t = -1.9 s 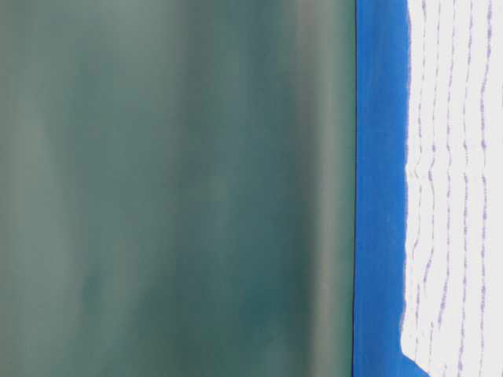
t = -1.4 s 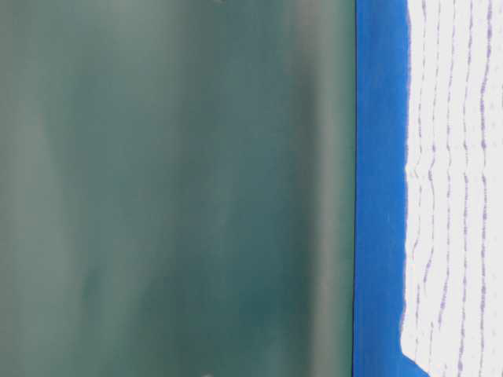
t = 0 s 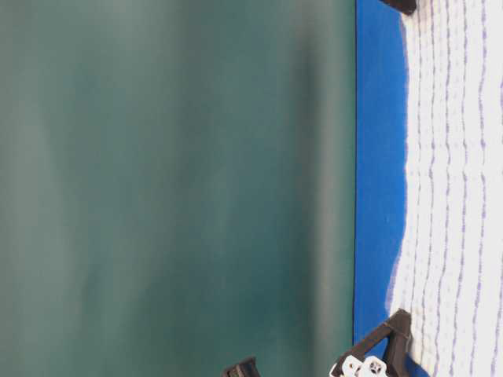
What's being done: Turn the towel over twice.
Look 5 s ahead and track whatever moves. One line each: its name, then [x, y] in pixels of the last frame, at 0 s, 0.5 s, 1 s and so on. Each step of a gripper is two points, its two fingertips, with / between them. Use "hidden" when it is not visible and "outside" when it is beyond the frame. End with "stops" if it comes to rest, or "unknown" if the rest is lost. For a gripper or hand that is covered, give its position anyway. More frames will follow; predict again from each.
blue-striped white towel: [461, 181] [448, 181] [383, 187] [316, 191] [278, 189] [312, 187] [382, 188] [453, 188] [459, 188] stops
left gripper: [406, 314]/[403, 311] [403, 333]/[400, 329] [280, 320]/[276, 317] [193, 318]/[189, 315] [161, 323]/[157, 320] outside outside outside outside outside outside
right gripper: [413, 10]/[409, 13] [388, 18]/[385, 21] [287, 42]/[284, 44] [198, 56]/[195, 58] [155, 44]/[151, 47] outside outside outside outside outside outside

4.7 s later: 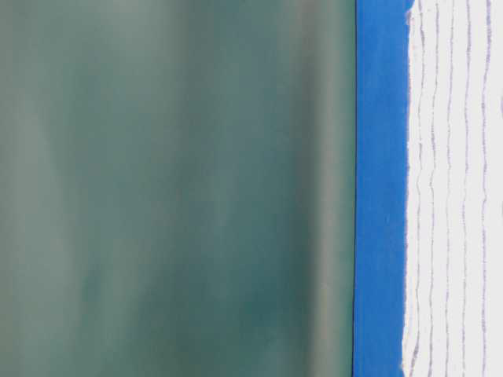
blue-striped white towel: [462, 188] [462, 188] [462, 188] [462, 188] [462, 188] [461, 188] [437, 190] [378, 194] [319, 197] [284, 198] [310, 193]
left gripper: outside outside outside outside [397, 362]/[376, 361] [417, 358]/[407, 355] [374, 351]/[369, 347] [288, 346]/[283, 341] [202, 340]/[198, 336] [151, 335]/[147, 331] [191, 349]/[186, 346]
right gripper: outside outside outside outside [397, 26]/[384, 10] [420, 23]/[412, 16] [385, 26]/[381, 29] [303, 34]/[299, 38] [221, 43]/[217, 46] [168, 46]/[164, 49] [187, 27]/[183, 30]

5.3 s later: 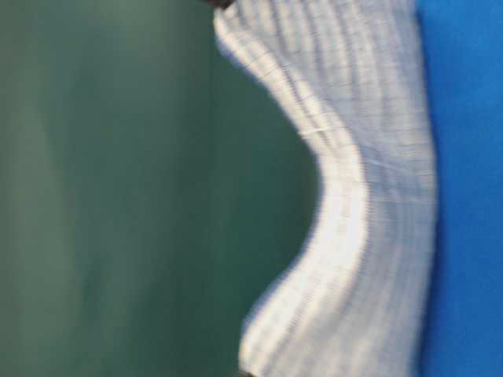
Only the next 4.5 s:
blue-striped white towel: [352, 188] [449, 193] [455, 192] [460, 191] stops

